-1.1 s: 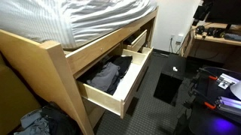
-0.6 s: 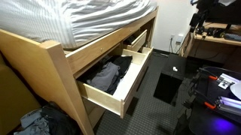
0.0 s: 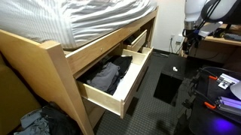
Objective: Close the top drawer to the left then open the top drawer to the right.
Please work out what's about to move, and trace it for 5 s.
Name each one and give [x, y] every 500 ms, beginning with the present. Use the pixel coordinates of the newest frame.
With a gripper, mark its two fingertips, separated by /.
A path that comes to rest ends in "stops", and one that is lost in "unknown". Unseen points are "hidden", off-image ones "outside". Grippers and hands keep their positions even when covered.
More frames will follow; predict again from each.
wooden drawer with dark clothes: [112, 79] [112, 79] [112, 79] [112, 79] [111, 79] [107, 77] [101, 75] [96, 73] [95, 73] stops
gripper: [195, 48]/[187, 54] [182, 59]/[172, 63] [170, 69]/[159, 70] [158, 68]/[148, 66] [155, 68]/[146, 64] [151, 68]/[142, 65] [137, 71]/[129, 68] [138, 71]/[129, 67] [130, 65]/[122, 60] [126, 64]/[117, 59] [123, 60]/[116, 53]

